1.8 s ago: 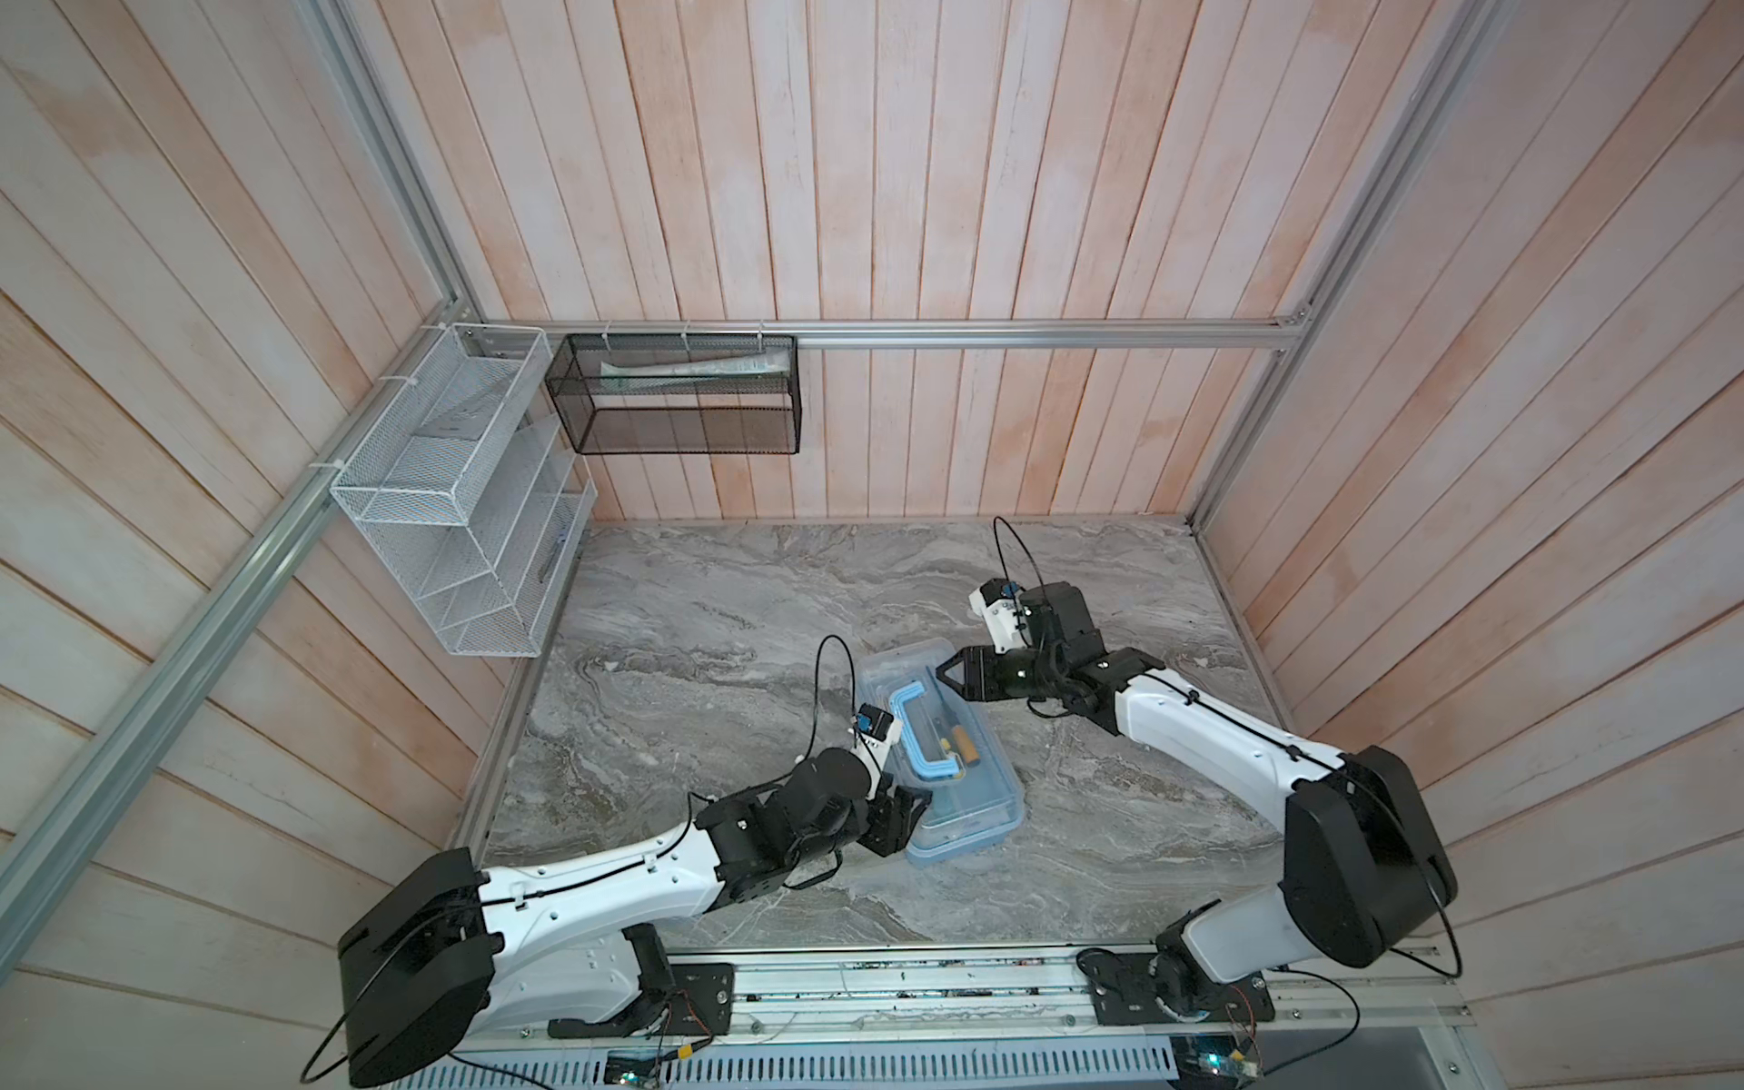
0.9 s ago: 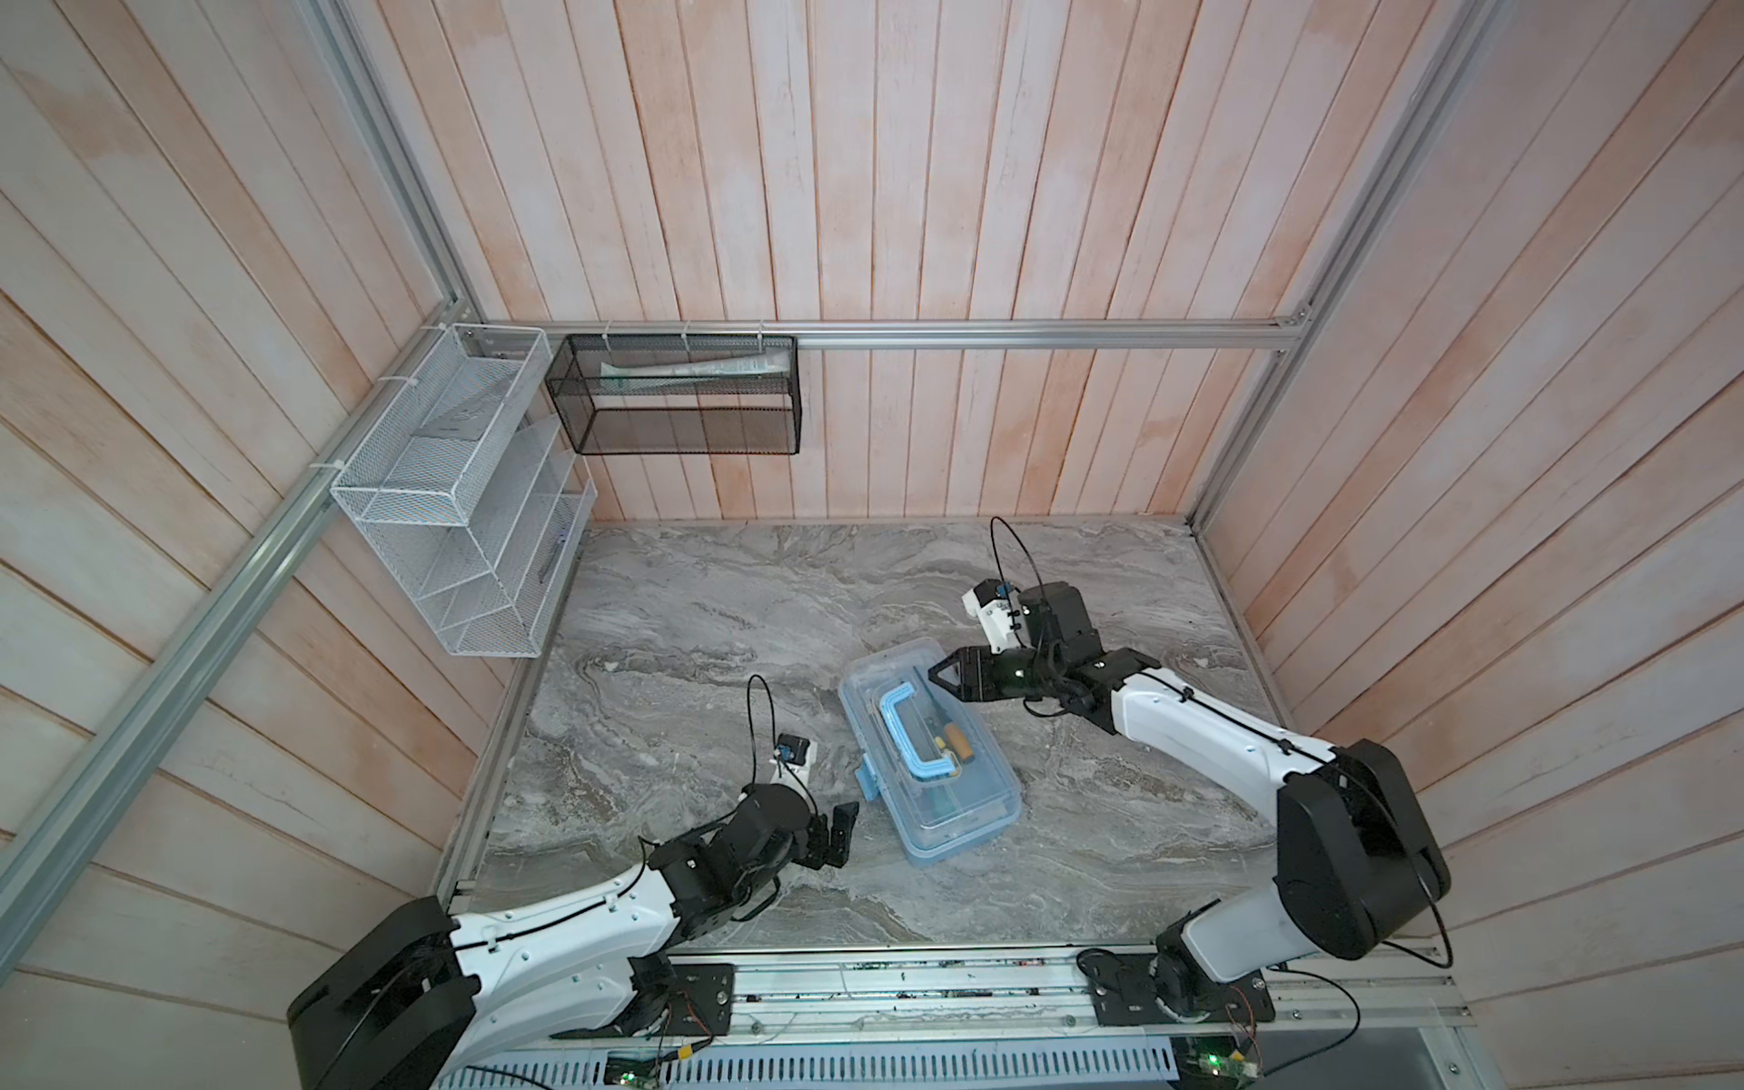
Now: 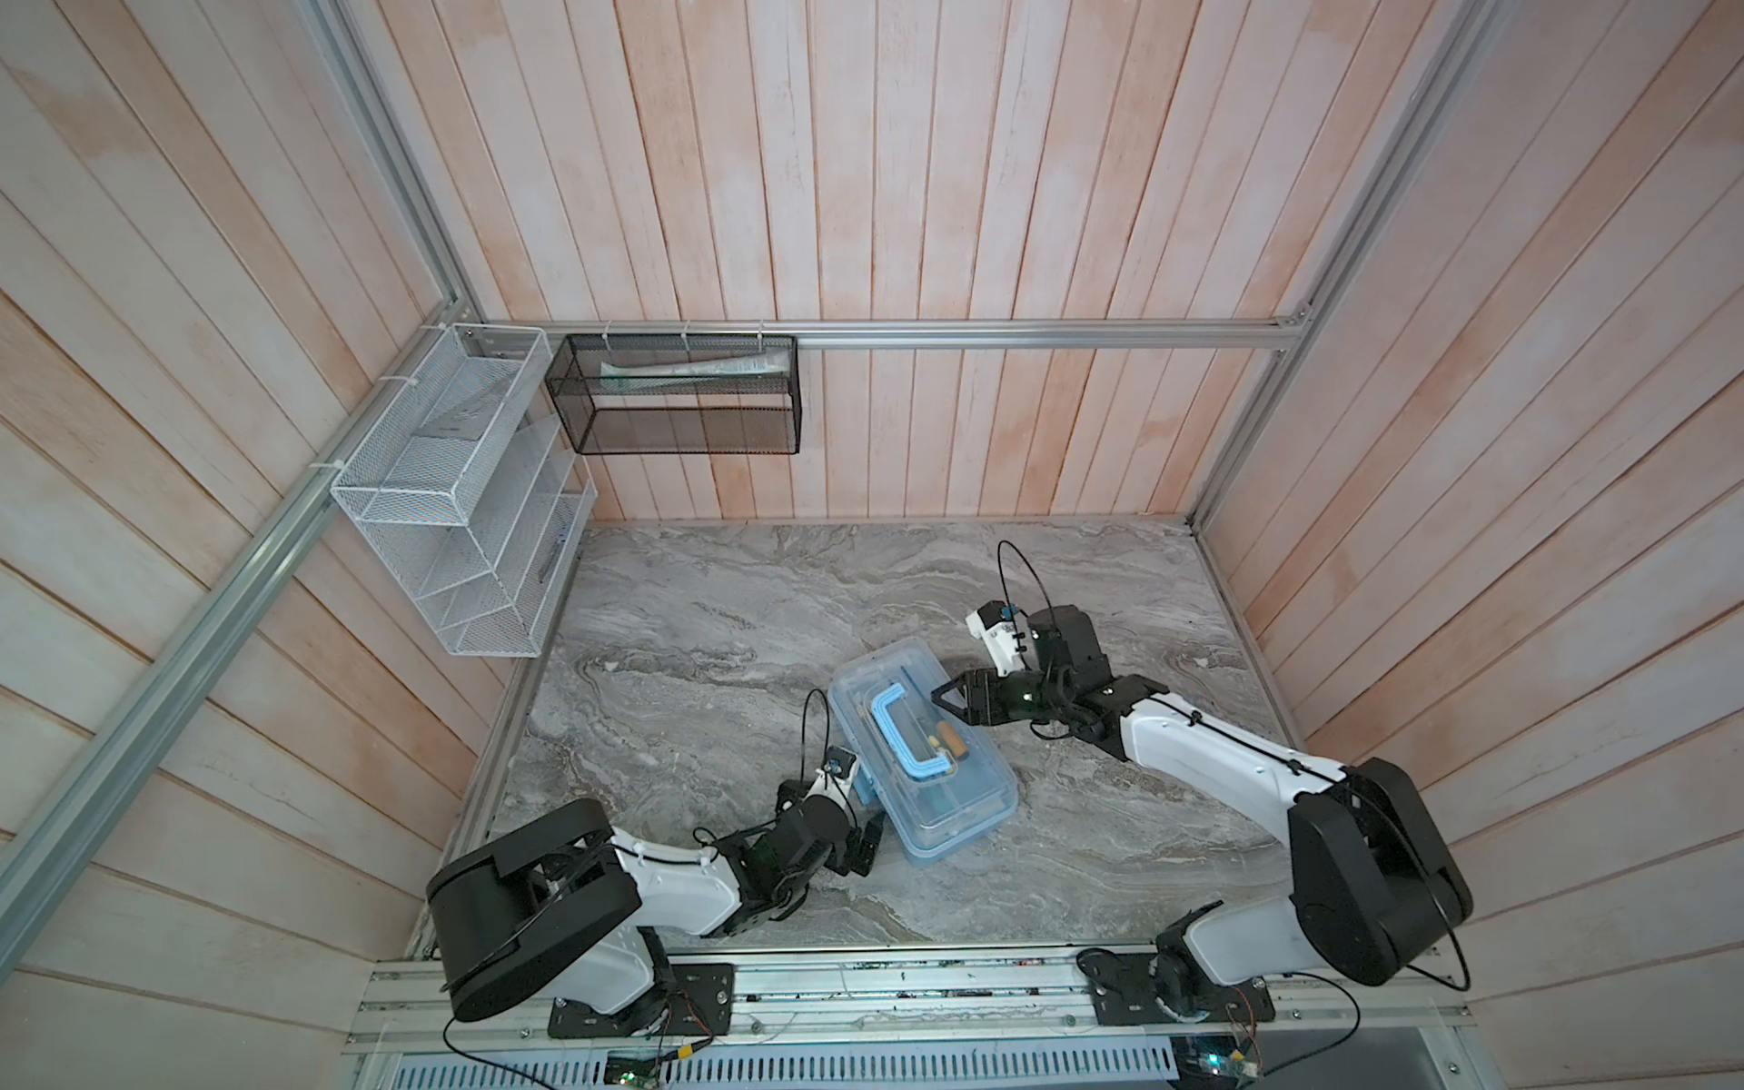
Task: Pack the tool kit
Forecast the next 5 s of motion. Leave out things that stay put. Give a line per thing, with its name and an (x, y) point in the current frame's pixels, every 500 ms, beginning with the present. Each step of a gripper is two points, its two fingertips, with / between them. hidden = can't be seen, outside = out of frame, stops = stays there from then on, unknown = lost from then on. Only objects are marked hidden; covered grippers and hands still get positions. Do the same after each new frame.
robot's left gripper: (822, 786)/(882, 816) (805, 779)/(868, 803) (790, 780)/(855, 796) (765, 785)/(833, 790) (797, 785)/(861, 804) (793, 770)/(857, 784) (768, 767)/(835, 769) (799, 759)/(838, 750) (825, 755)/(845, 750) stops

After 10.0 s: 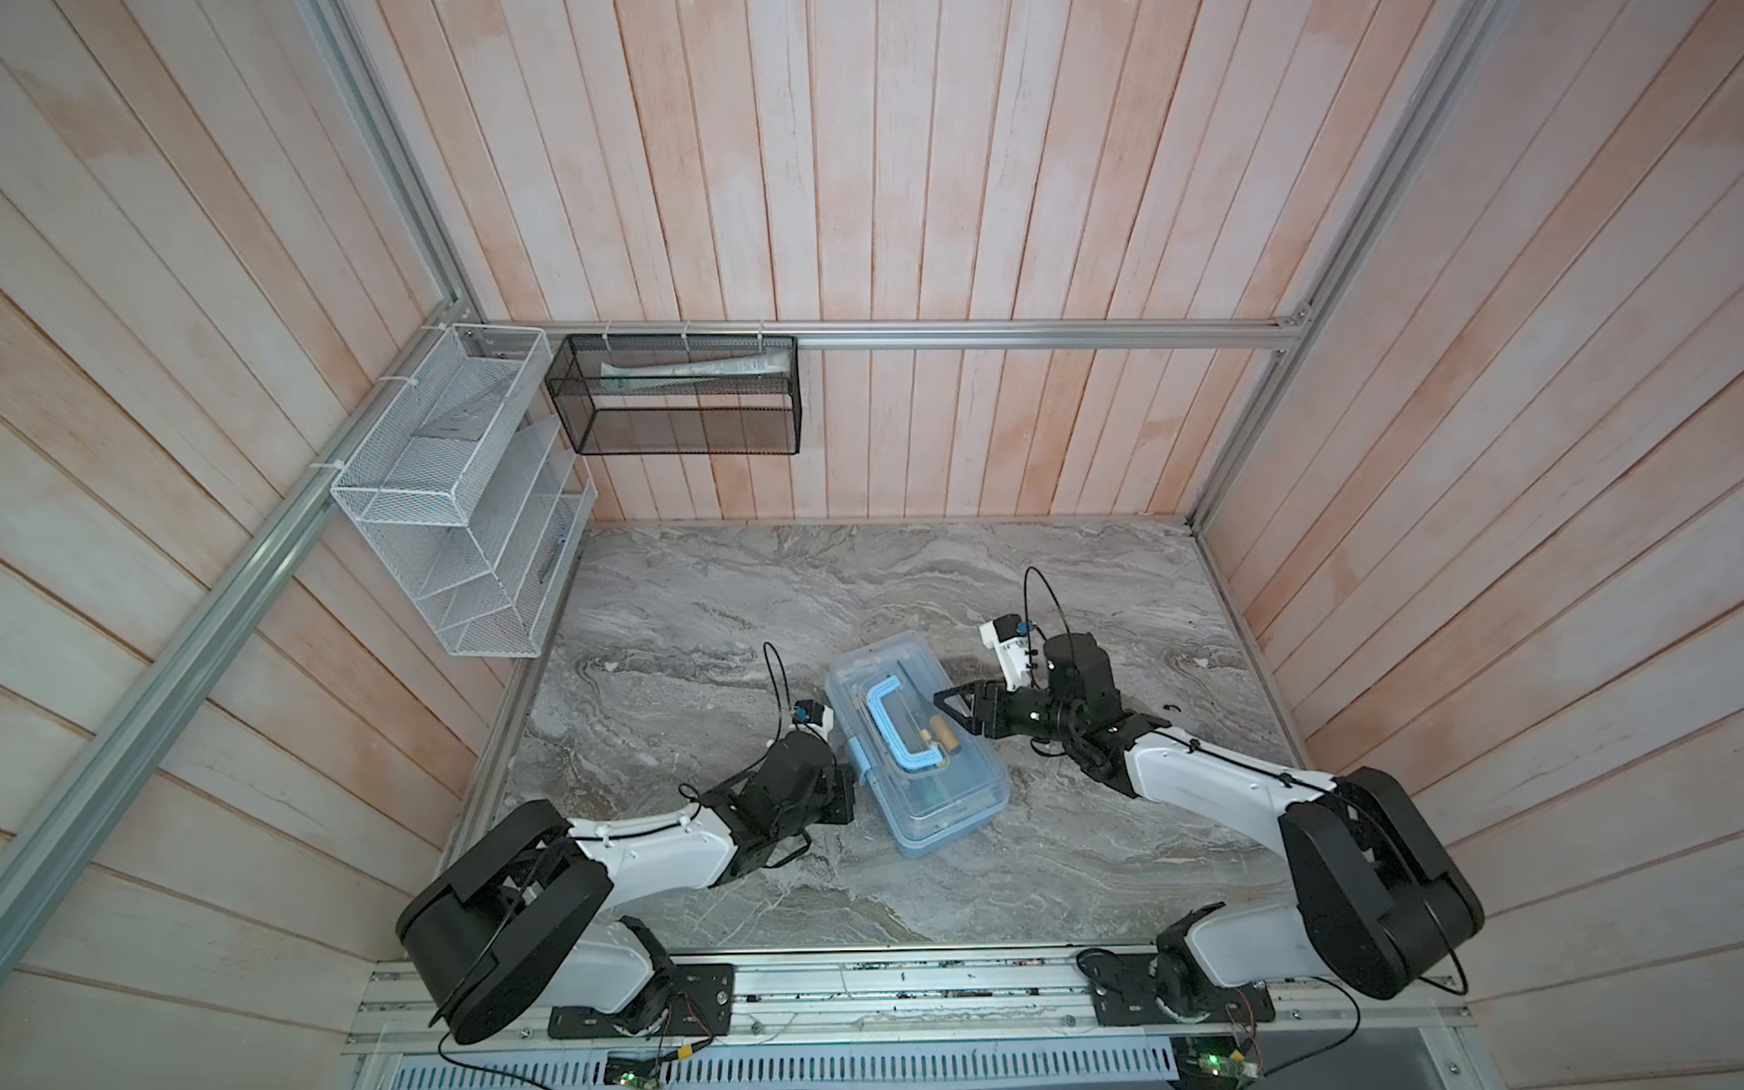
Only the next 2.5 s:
robot's left gripper: (854, 777)/(855, 777) (855, 775)/(857, 775) (772, 692)/(803, 692) (607, 702)/(678, 682) (632, 668)/(700, 660) (637, 664)/(703, 658)
robot's right gripper: (935, 701)/(952, 698) (927, 699)/(945, 697) (1007, 669)/(1030, 671) (1147, 681)/(1190, 697) (1146, 676)/(1191, 686) (1115, 657)/(1182, 666)

